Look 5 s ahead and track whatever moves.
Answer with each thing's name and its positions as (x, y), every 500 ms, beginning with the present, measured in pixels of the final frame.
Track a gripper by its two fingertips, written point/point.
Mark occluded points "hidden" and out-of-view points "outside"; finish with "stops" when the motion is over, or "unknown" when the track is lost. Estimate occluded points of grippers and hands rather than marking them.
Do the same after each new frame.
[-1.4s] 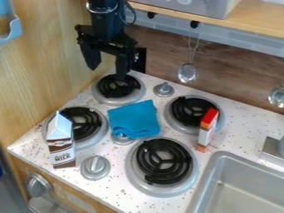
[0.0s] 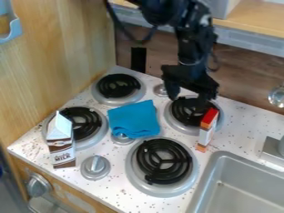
small red and orange box: (207, 130) (207, 130) (207, 130) (207, 130) (195, 128) (168, 121) (130, 113) (105, 104) (101, 98) stops
black robot gripper: (173, 99)/(199, 110) (190, 104)/(219, 115) (194, 112)/(222, 124) (199, 118)/(218, 126) (191, 119)/(205, 124) (162, 111)/(177, 115) (122, 104)/(138, 106) (96, 96)/(112, 96) (92, 94)/(106, 89) (92, 93)/(106, 87) (94, 94)/(107, 87)

